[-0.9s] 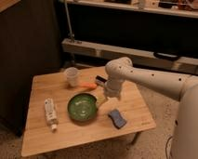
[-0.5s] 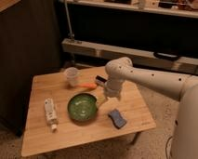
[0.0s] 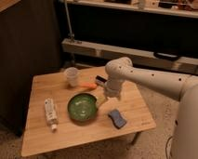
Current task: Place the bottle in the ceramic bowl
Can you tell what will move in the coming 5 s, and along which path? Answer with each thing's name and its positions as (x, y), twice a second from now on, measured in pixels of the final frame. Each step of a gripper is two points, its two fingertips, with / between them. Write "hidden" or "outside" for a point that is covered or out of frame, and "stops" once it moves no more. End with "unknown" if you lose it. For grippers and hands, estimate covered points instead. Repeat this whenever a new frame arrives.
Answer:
clear plastic bottle with white cap: (51, 114) (51, 114) (51, 114) (51, 114) (51, 114) (51, 114) (51, 114) (51, 114) (51, 114) (53, 113) (60, 109)
robot gripper: (97, 107)/(119, 99) (97, 107)/(119, 99) (97, 107)/(119, 99) (87, 106)/(109, 97) (69, 105)/(91, 94) (51, 103)/(74, 91) (44, 105)/(65, 93) (44, 109)/(62, 99) (45, 113)/(59, 105) (47, 114)/(57, 107) (53, 110)/(62, 103)

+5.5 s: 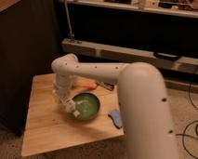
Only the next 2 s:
clear plastic bottle with white cap: (67, 104) (83, 97) (95, 93) (93, 102) (93, 103)
robot gripper: (60, 105)/(69, 99) (76, 97)/(85, 92) (87, 94)/(97, 88) (86, 102)/(95, 97) (85, 103)/(95, 98)

